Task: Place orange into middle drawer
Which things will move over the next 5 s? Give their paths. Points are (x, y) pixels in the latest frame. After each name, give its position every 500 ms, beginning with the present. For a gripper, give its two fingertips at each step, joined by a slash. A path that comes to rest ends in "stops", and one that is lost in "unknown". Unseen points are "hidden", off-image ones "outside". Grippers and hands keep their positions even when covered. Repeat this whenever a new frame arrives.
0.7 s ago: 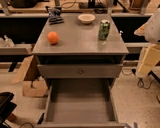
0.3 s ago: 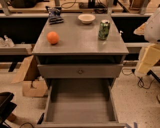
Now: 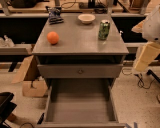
orange: (53, 38) (53, 38) (53, 38) (53, 38) (53, 38) (53, 38) (53, 38) (53, 38) (53, 38) (49, 39) (48, 39)
robot gripper with yellow fingers: (135, 72)/(132, 30) (108, 57)/(112, 21) (91, 46)/(101, 13) (83, 40)/(97, 9) (72, 42)/(86, 13) (57, 44)/(71, 19) (46, 45)/(60, 23) (43, 45)/(57, 25) (42, 47)/(55, 29) (44, 43)/(51, 33) (44, 43)/(50, 33)

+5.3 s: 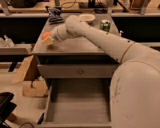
orange: (48, 38) (50, 34) (59, 44) (70, 61) (82, 78) (82, 79) (79, 87) (76, 96) (73, 100) (73, 102) (73, 102)
robot gripper with yellow fingers: (42, 43)/(50, 33) (44, 40)/(53, 28) (52, 50)/(61, 37) (64, 66)/(72, 54) (76, 83)/(83, 71) (75, 84)/(83, 72) (73, 92)/(80, 81) (70, 100)/(77, 90) (69, 105)/(75, 95) (69, 106)/(75, 97) (69, 107)/(75, 97)

